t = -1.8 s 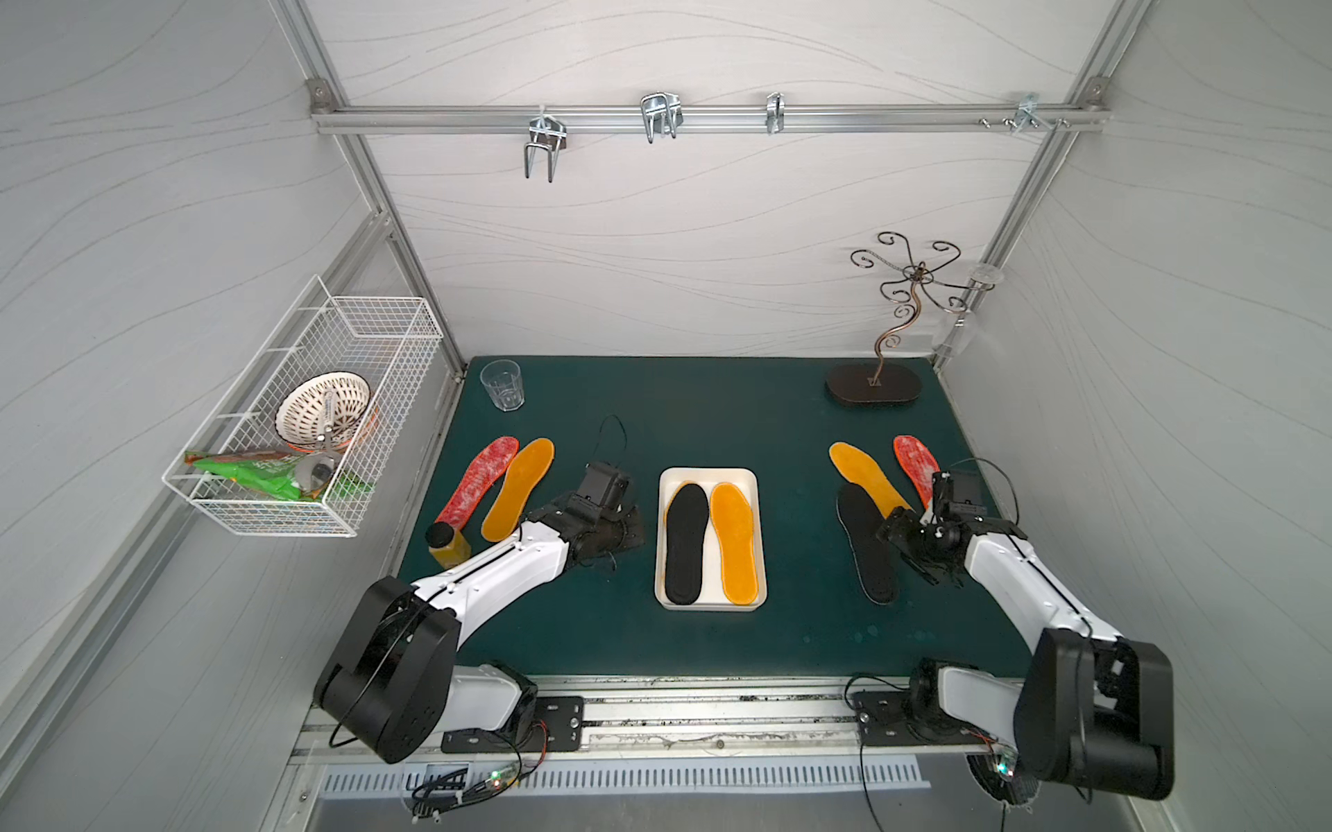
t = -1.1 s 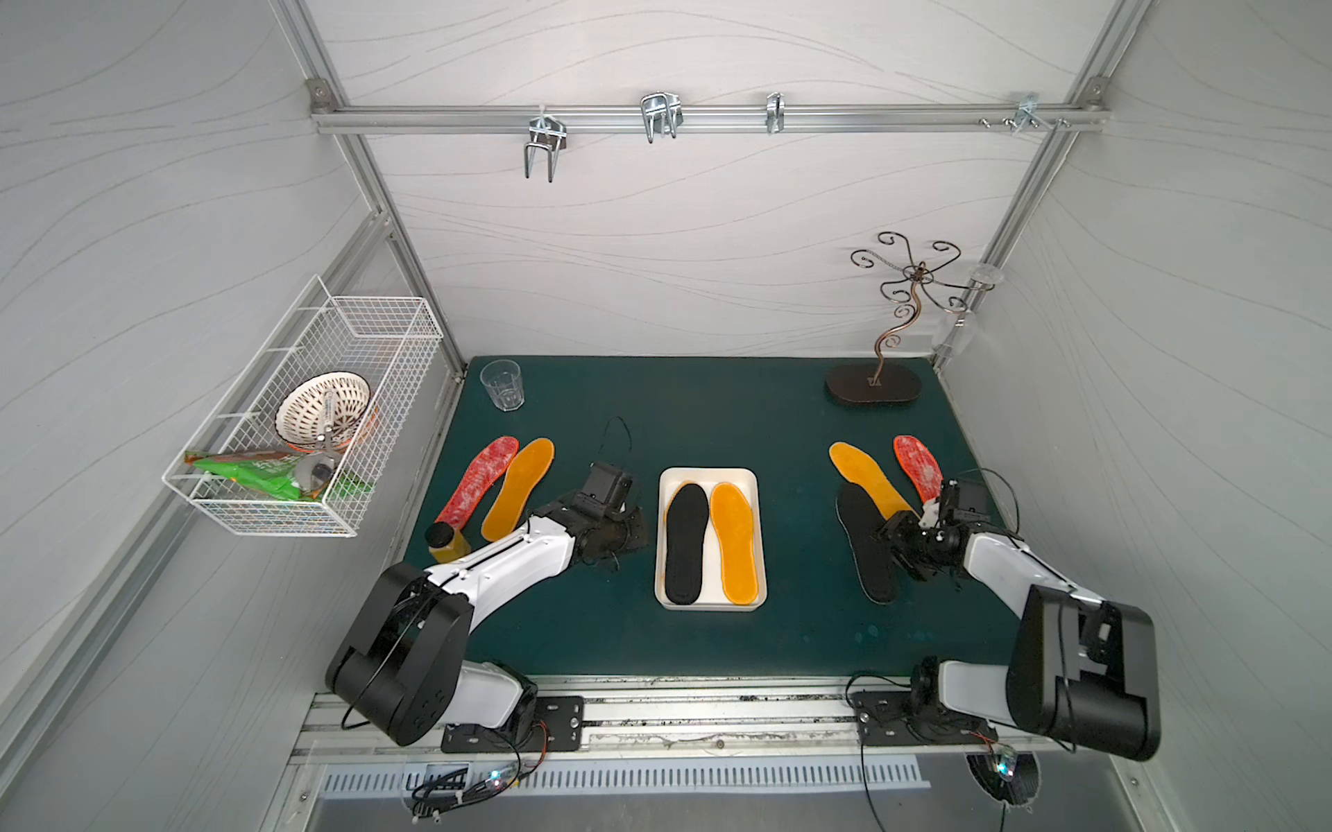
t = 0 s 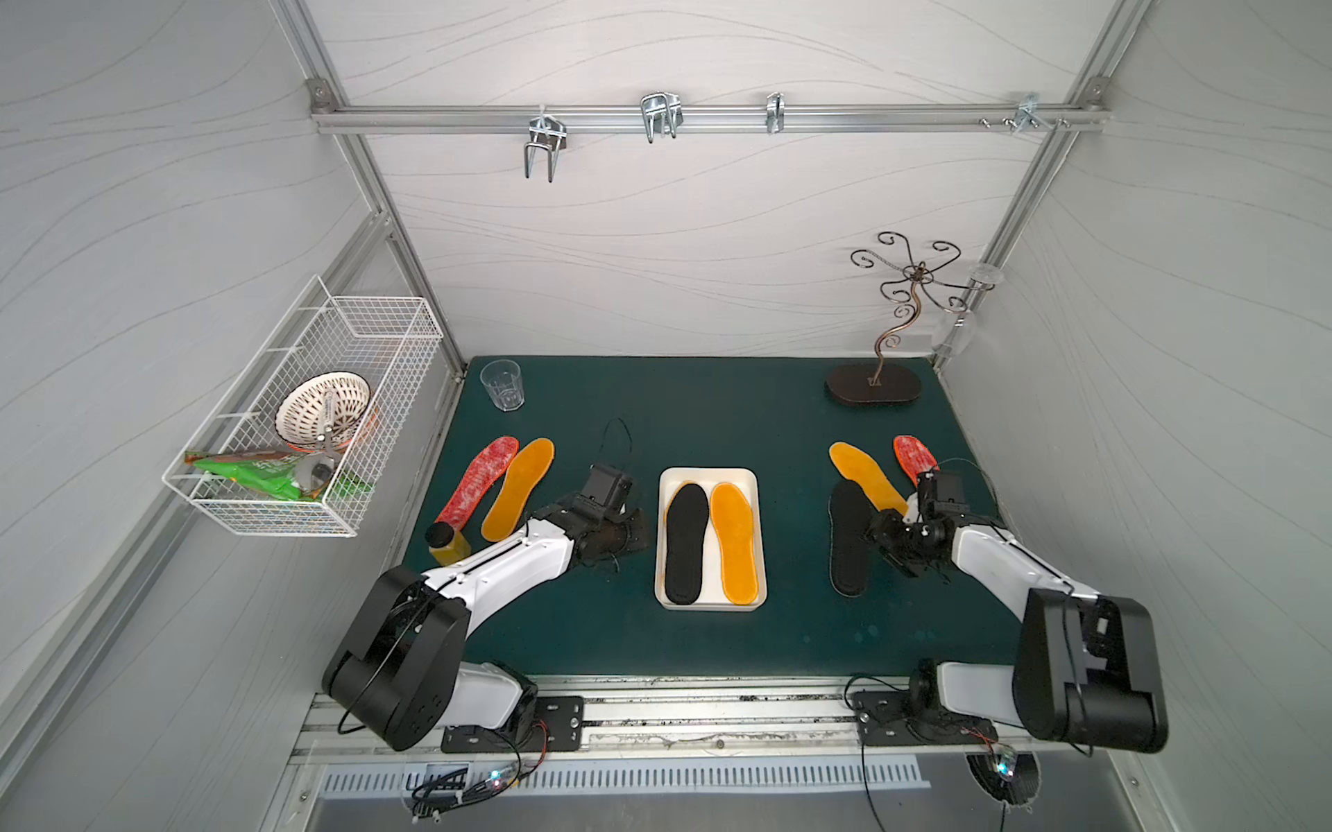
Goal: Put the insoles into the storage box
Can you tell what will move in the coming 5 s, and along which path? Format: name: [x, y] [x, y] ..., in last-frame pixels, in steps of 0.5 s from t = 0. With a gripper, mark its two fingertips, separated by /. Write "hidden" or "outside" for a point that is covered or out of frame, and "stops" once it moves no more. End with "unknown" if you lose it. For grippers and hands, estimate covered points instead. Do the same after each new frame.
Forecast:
white storage box: [710, 539] [710, 539] [710, 539] [710, 539] [710, 539] [710, 539] [710, 539] [710, 539] [716, 540] [728, 539] [739, 539]
black insole: [685, 543] [685, 543] [685, 543] [685, 543] [685, 543] [685, 543] [685, 543] [685, 543] [690, 546] [701, 545] [712, 545]
orange insole: [735, 543] [735, 543] [735, 543] [735, 543] [735, 543] [735, 543] [735, 543] [735, 543] [741, 545] [753, 542] [762, 539]
black insole: [849, 537] [846, 535] [844, 532] [841, 530] [812, 520] [783, 510] [742, 524] [736, 533] [740, 535] [749, 535] [760, 535]
robot's left gripper: [636, 537]/[646, 535] [636, 537]/[646, 535] [638, 537]/[649, 535] [666, 531]/[679, 531] [675, 529]/[689, 530] [621, 521]/[637, 516] [601, 537]/[617, 533] stops
robot's right gripper: [865, 536]/[887, 554] [859, 535]/[873, 547] [859, 537]/[860, 538] [858, 533]/[858, 533] [853, 512]/[853, 512] [803, 506]/[803, 506] [757, 520]/[757, 520] [755, 531]/[755, 531] [758, 529]/[758, 529] [770, 528]/[770, 528] [772, 528]/[777, 529]

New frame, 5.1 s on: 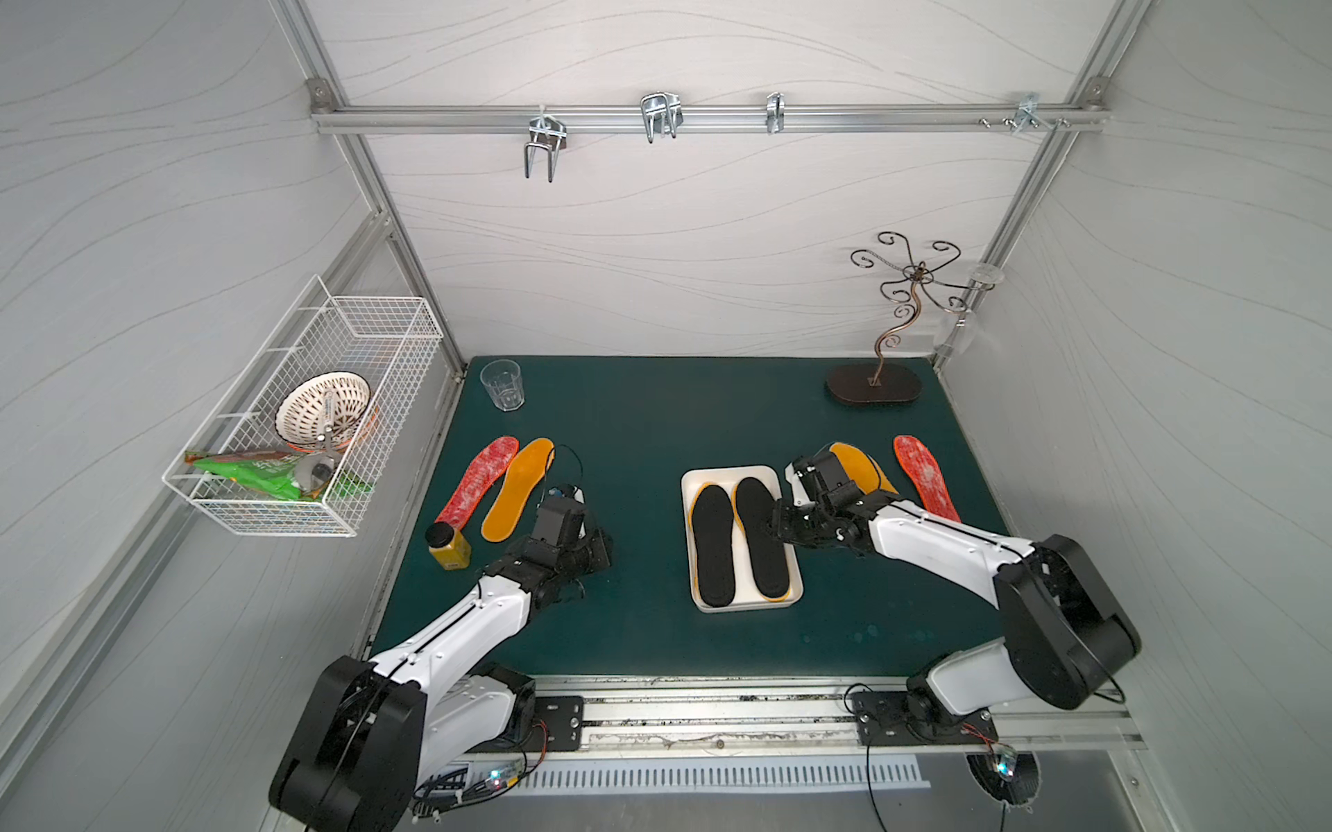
black insole: [714, 545] [716, 545] [716, 545] [716, 545] [708, 541] stops
orange insole: [764, 539] [768, 539] [768, 539] [768, 539] [760, 536] [741, 532] stops
robot's left gripper: [595, 544]/[610, 540] [595, 544]/[611, 539] [598, 534]/[614, 530] [599, 537]/[614, 533] [597, 540]/[613, 536] [594, 539]/[610, 535] [589, 533]/[606, 529] [558, 518]/[574, 510] [531, 530]/[545, 518] [499, 509]/[505, 503] [516, 492]/[523, 485]
robot's right gripper: [767, 524]/[782, 528] [765, 517]/[770, 517] [741, 533]/[741, 533] [742, 545]/[742, 545] [728, 538]/[728, 538] [710, 533]/[710, 533] [707, 532]/[728, 530] [723, 502]/[744, 498] [744, 519]/[755, 516] stops

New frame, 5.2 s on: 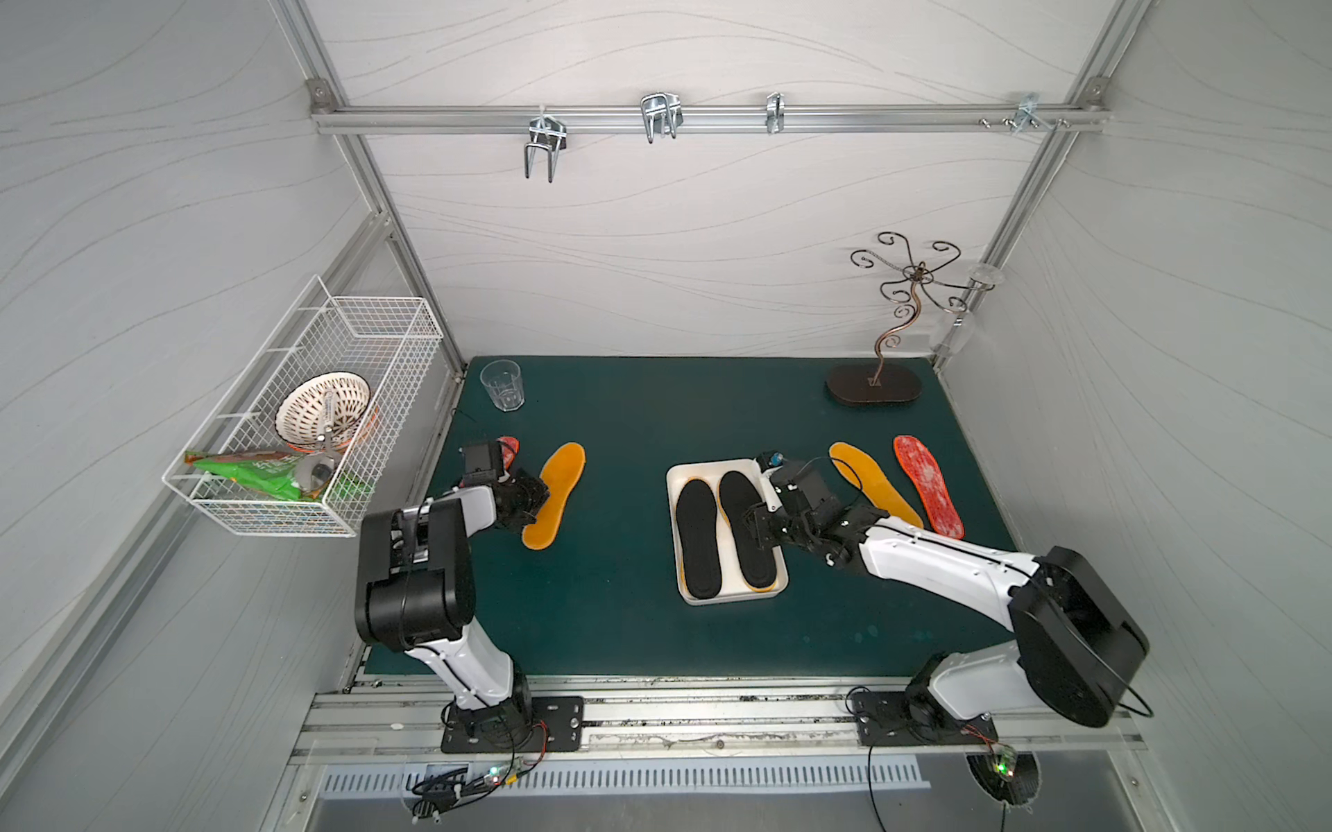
white storage box: [726, 530] [726, 530] [726, 530] [726, 530] [726, 530] [730, 530] [749, 526] stops
black insole: [699, 537] [699, 537] [699, 537] [699, 537] [699, 537] [703, 535] [722, 530] stops
black insole: [747, 528] [747, 528] [747, 528] [747, 528] [747, 528] [752, 528] [772, 526] stops
orange insole: [554, 495] [629, 532] [629, 532] [627, 532] [622, 530] [615, 521] [626, 518] [627, 515] [628, 499] stops
robot's left gripper: [544, 503]/[550, 494] [595, 526]/[603, 516] [552, 533]/[564, 520] [558, 537]/[572, 524] [556, 535]/[570, 522] [548, 540]/[562, 527] [565, 533]/[580, 518] [579, 522]/[594, 505] [596, 503]/[604, 490] [610, 494]/[610, 494] [613, 489]/[613, 489]
robot's right gripper: [748, 515]/[761, 511] [695, 500]/[707, 495] [631, 536]/[647, 536] [628, 535]/[649, 539] [626, 519]/[645, 527] [631, 511]/[631, 511] [649, 498]/[649, 498] [640, 499]/[640, 499] [643, 483]/[643, 483] [639, 483]/[639, 483] [683, 456]/[699, 466]

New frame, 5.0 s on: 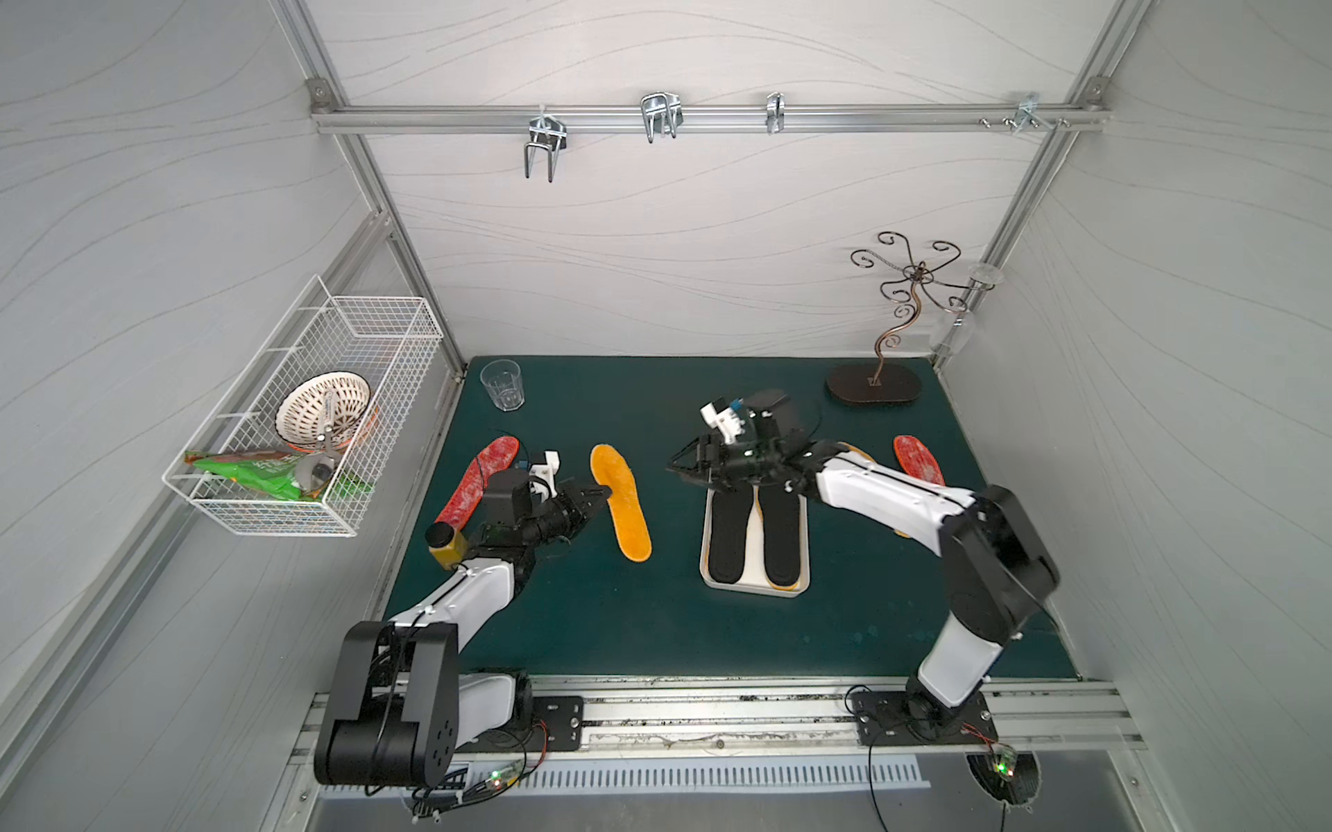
orange insole: [620, 501] [681, 503] [725, 506] [732, 513] [729, 518] [730, 516] [724, 522] [724, 522] [724, 522] [722, 522] [708, 518]
robot's left gripper: [610, 490]/[610, 490] [668, 483]/[668, 483] [727, 484]/[727, 484] [724, 497]/[724, 497] [722, 502]/[722, 502] [724, 499]/[724, 499] [713, 510]/[722, 506] [716, 508]/[727, 503] [694, 492]/[712, 489] [674, 509]/[694, 506] [666, 506]/[684, 505]
robot's right gripper: [671, 462]/[686, 473] [791, 495]/[810, 509] [822, 489]/[842, 501] [821, 488]/[841, 498] [819, 491]/[840, 501] [818, 492]/[838, 503] [816, 492]/[837, 502] [815, 492]/[836, 502] [811, 488]/[836, 498] [796, 518]/[822, 528] [762, 529]/[785, 534]

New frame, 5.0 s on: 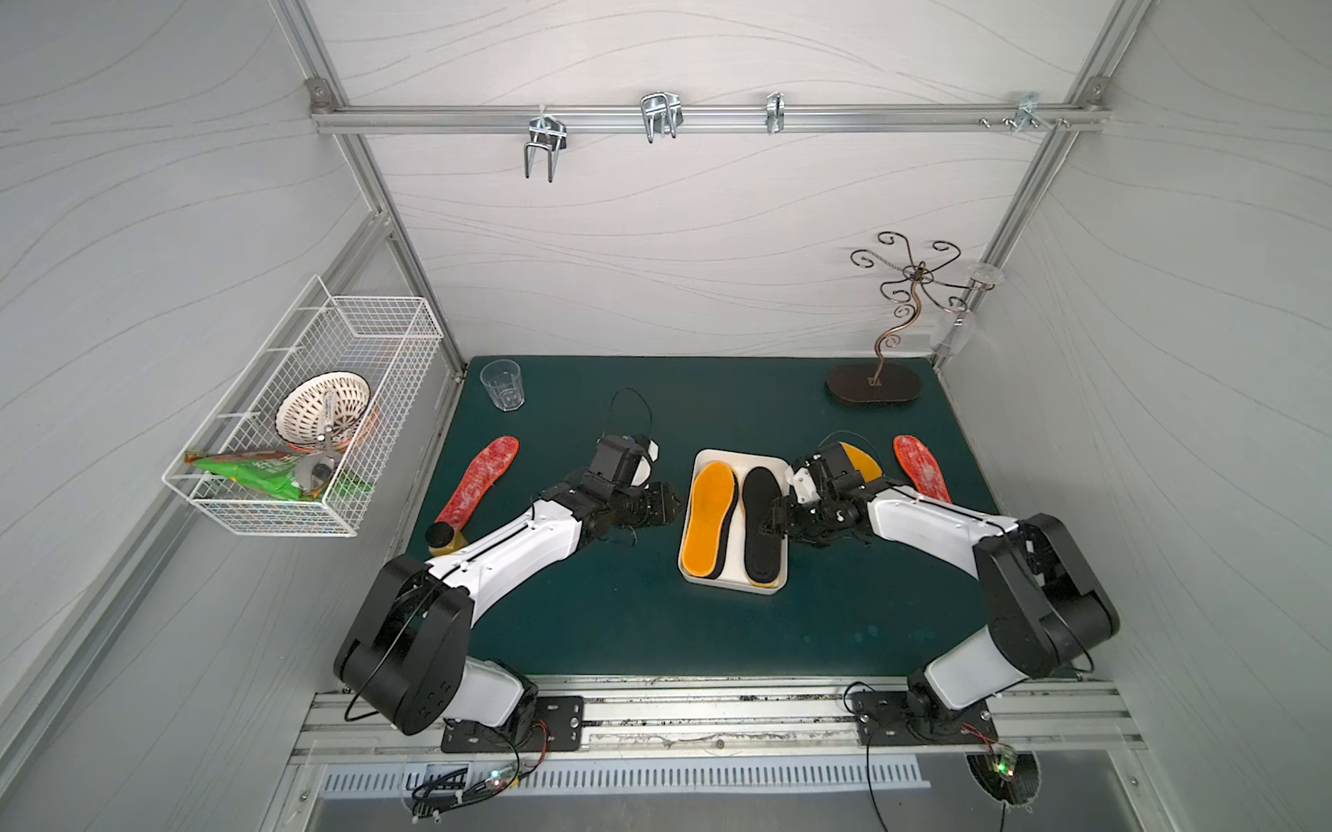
white storage box: [737, 520] [712, 512] stops
black insole: [714, 522] [689, 516] stops
black insole: [762, 524] [737, 514] [726, 510] stops
orange insole: [708, 518] [683, 514] stops
orange insole: [876, 489] [876, 489] [876, 489] [876, 489] [876, 489] [876, 489] [873, 490] [817, 508] [797, 512] stops
robot's left gripper: [666, 506]/[684, 505] [669, 513]/[688, 512] [664, 508]/[683, 507] [660, 488]/[678, 488] [662, 504]/[680, 504] [660, 490]/[679, 489] [652, 489]/[672, 488] [655, 489]/[675, 488] [690, 458]/[709, 459] [722, 459]/[738, 460] [775, 488]/[787, 490]
robot's right gripper: [762, 529]/[785, 534] [740, 517]/[761, 519] [768, 476]/[793, 481] [820, 458]/[847, 468] [819, 463]/[846, 474] [837, 451]/[864, 462] [852, 487]/[877, 501] [799, 499]/[821, 517] [797, 458]/[821, 473] [825, 473]/[848, 489] [846, 487]/[866, 505]

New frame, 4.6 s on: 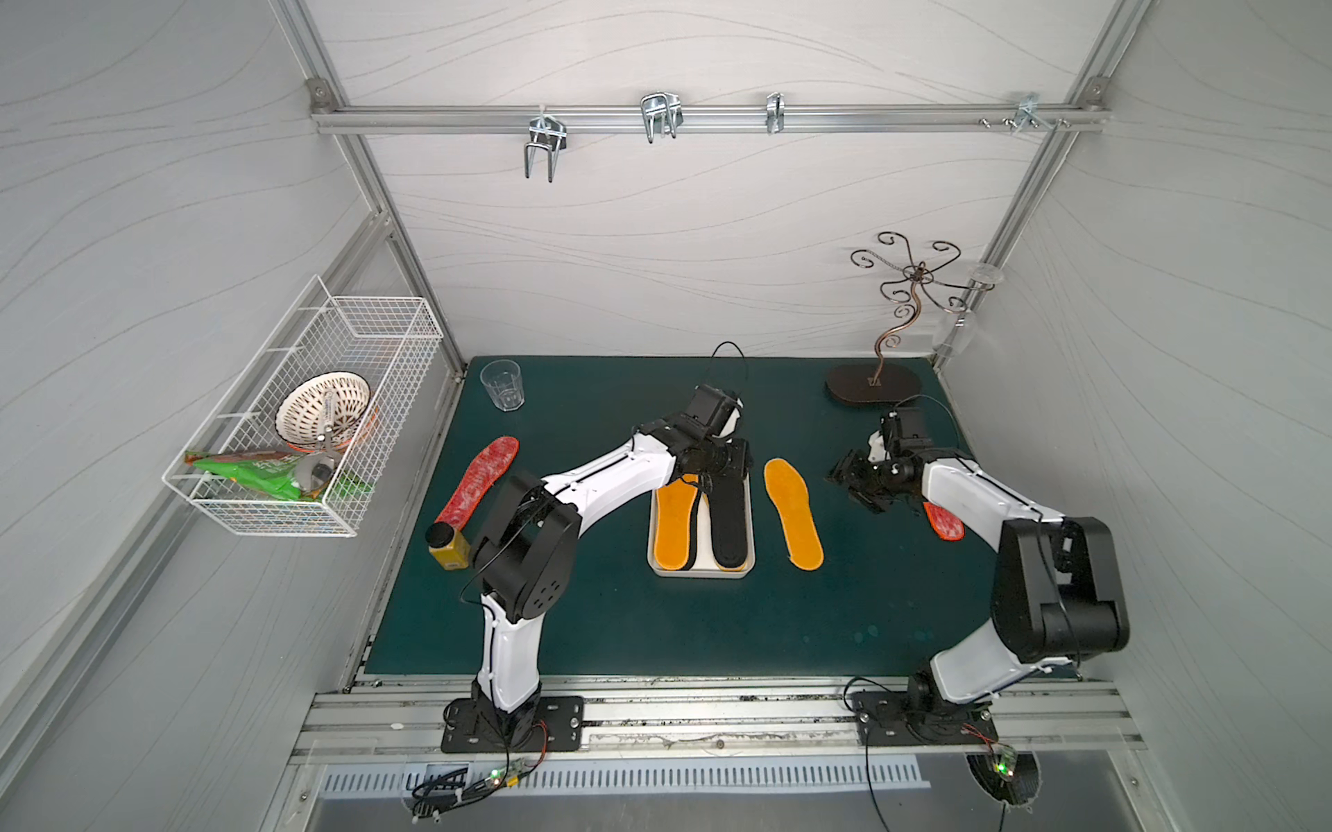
robot's left gripper: [736, 462]/[753, 464] [774, 491]/[783, 493] [777, 509]/[780, 509] [775, 514]/[787, 515] [779, 515]/[790, 515] [777, 514]/[785, 514] [771, 513]/[779, 512] [762, 508]/[770, 508] [762, 509]/[769, 509] [760, 509]/[767, 509] [736, 460]/[745, 459]
robot's right gripper: [830, 477]/[853, 493] [846, 490]/[866, 508] [828, 494]/[844, 512] [812, 488]/[826, 506] [798, 481]/[809, 498] [795, 483]/[802, 497] [799, 499]/[806, 514] [802, 499]/[811, 514] [787, 499]/[792, 506] [788, 503]/[789, 504] [803, 480]/[804, 480]

